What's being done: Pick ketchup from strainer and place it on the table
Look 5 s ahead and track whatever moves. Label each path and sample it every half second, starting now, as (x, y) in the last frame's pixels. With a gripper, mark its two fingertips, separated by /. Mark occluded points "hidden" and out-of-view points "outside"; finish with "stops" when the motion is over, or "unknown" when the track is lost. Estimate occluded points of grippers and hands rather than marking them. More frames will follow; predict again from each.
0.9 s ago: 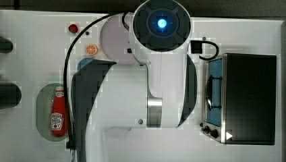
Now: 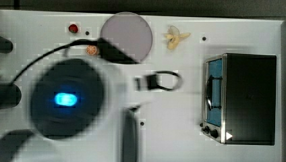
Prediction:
red ketchup bottle: hidden (59, 113) (59, 113) (59, 113) (59, 113) (62, 114) (61, 117) (40, 117) (29, 110) (62, 79) hidden
gripper: (127, 96)/(100, 77) (55, 106)/(27, 102) (37, 120)/(11, 121) (56, 115)/(35, 115) (64, 115)/(44, 115) (67, 116)/(49, 115) (66, 119)/(53, 117) (41, 120)/(25, 116) (27, 118)/(7, 115) (66, 90)/(47, 83) (126, 74)/(111, 63)

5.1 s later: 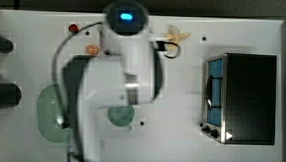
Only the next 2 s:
gripper: (138, 76)/(123, 65) (164, 84)/(151, 74) (162, 94)/(151, 84) (160, 101)/(144, 91) (162, 89)/(145, 77)

